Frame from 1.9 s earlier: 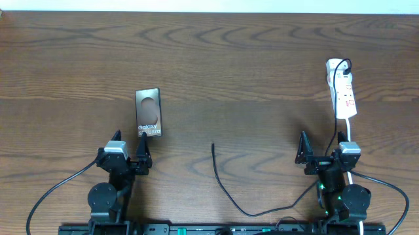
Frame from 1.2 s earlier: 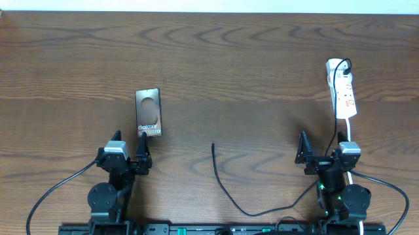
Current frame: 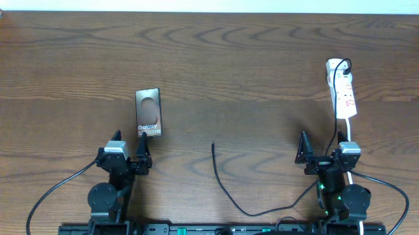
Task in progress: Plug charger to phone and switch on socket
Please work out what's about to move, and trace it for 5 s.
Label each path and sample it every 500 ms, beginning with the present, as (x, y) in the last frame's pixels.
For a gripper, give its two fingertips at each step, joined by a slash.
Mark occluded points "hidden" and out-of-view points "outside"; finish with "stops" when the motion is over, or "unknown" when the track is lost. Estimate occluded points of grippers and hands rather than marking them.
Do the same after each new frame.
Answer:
robot's left gripper: (123, 133)/(145, 134) (123, 133)/(145, 134) (122, 132)/(145, 133) (118, 125)/(142, 127) (115, 87)/(140, 87) (132, 85)/(153, 86) (138, 87)/(148, 87) (124, 83)/(155, 83) (126, 95)/(155, 93) (130, 105)/(158, 103) (131, 109)/(159, 107)

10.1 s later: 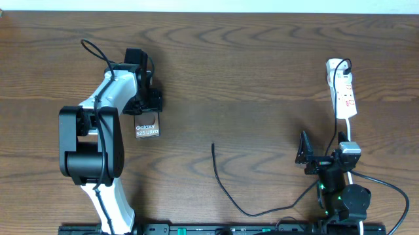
Galaxy smartphone: (147, 114) (147, 114) (147, 114) (147, 114) (147, 114) (145, 109) (150, 96) (166, 83) (155, 69) (153, 66) (153, 65)
robot's left gripper: (137, 111)/(157, 110) (137, 111)/(157, 110) (137, 111)/(157, 110) (137, 111)/(157, 110) (137, 111)/(157, 110) (137, 110)/(157, 109) (134, 89)/(156, 87) (156, 83)/(171, 71) (150, 74)/(148, 51) (151, 75)/(143, 48) (151, 75)/(143, 48)

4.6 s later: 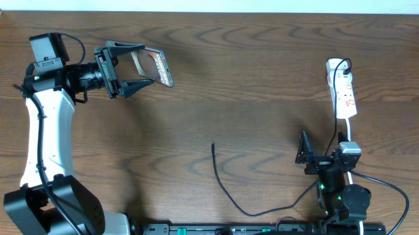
Galaxy smartphone: (153, 65) (153, 65) (153, 65) (153, 65) (153, 66) (160, 69) (172, 73) (193, 81) (206, 87) (210, 90) (209, 90)
robot's left gripper: (151, 75)/(143, 48) (151, 75)/(143, 48) (151, 75)/(143, 48) (151, 75)/(143, 48) (151, 75)/(143, 48) (151, 75)/(144, 48) (168, 79)/(168, 54) (184, 85)/(188, 61) (199, 94)/(207, 72) stops
robot's right gripper: (304, 133)/(338, 133) (304, 133)/(338, 133) (302, 132)/(335, 131) (293, 133)/(322, 118) (255, 109)/(257, 80) (207, 95)/(208, 81) (205, 94)/(210, 84) (204, 94)/(212, 87) (203, 95)/(214, 86) (204, 95)/(213, 89) (206, 93)/(210, 90)

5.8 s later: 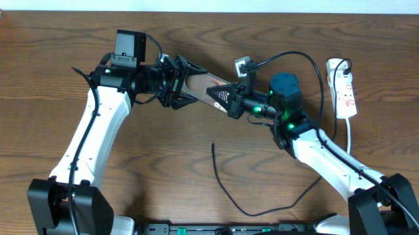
Galaxy smartphone: (208, 90) (208, 90) (216, 86) (232, 73) (216, 67) (201, 71) (198, 70) (195, 68) (194, 67) (198, 65) (203, 63)
robot's left gripper: (197, 94)/(206, 72) (198, 97)/(209, 69) (198, 96)/(208, 68) (161, 77)/(166, 52) (145, 64)/(151, 44) (150, 62)/(154, 39) (175, 53)/(181, 29) (183, 50)/(188, 23) (191, 48)/(196, 26) (191, 46)/(196, 25) (198, 45)/(203, 30)
robot's right gripper: (208, 90)/(208, 90) (207, 91)/(208, 91) (217, 87)/(218, 87) (241, 74)/(241, 75) (225, 68)/(225, 68) (207, 74)/(207, 74) (204, 68)/(204, 68) (202, 67)/(202, 68) (197, 70)/(197, 71) (204, 65)/(204, 66) (204, 66)/(204, 66)

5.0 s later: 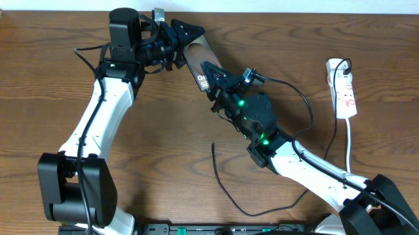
Galaxy smartphone: (203, 63) (201, 64) (200, 65) (200, 64) (196, 63) (157, 56) (128, 55) (122, 59) stops
robot's left gripper: (198, 45)/(203, 30) (198, 43)/(202, 32) (199, 42)/(200, 37) (199, 41)/(199, 40) (198, 40)/(198, 39) (149, 29)/(149, 28) (117, 30)/(116, 29) stops
robot's right gripper: (204, 66)/(204, 66) (202, 69)/(201, 69) (201, 68)/(201, 69) (201, 68)/(201, 68) (205, 56)/(197, 81) (205, 56)/(200, 79) (203, 67)/(220, 84) (207, 95)/(234, 102) (198, 137)/(223, 139) (204, 145)/(230, 147) (205, 147)/(230, 151)

